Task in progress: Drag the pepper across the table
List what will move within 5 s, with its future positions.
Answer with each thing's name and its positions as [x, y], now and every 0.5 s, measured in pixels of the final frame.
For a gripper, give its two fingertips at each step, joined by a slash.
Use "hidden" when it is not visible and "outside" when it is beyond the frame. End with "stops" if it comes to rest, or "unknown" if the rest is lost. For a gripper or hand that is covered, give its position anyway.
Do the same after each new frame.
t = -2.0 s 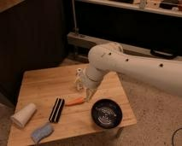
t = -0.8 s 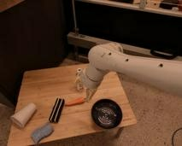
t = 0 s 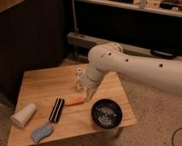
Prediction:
robot's right gripper: [87, 100]/[74, 84] [86, 104]/[74, 90] [85, 106]/[75, 93] [82, 103]/[73, 91] [81, 105]/[72, 93] [80, 106]/[71, 95] [81, 107]/[72, 96] [82, 107]/[74, 96] [83, 107]/[75, 96] [82, 105]/[76, 97] [81, 103]/[78, 99]

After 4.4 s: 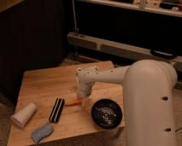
orange pepper: [77, 102] [77, 103] [78, 105] [80, 105] [82, 104] [84, 103] [85, 102] [86, 102] [91, 99] [95, 98] [99, 97]
robot's right gripper: [82, 106]/[76, 97] [80, 103]/[78, 99] [81, 103]/[78, 99] [83, 103]/[80, 99] [86, 102]/[83, 98] [86, 102]/[83, 98] [88, 101]/[85, 97] [89, 100]/[86, 97] [93, 99]/[90, 95] [101, 95]/[98, 92] [104, 95]/[101, 92]

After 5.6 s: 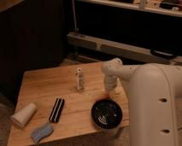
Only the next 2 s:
orange pepper: [106, 97] [110, 97] [112, 100] [114, 103] [115, 106]
black bowl: [107, 114] [107, 114] [107, 115] [107, 118] [108, 121]
robot's right gripper: [108, 96]/[105, 92] [113, 97]/[111, 93] [115, 100]/[112, 96] [116, 102]/[113, 99] [117, 105]/[115, 101]

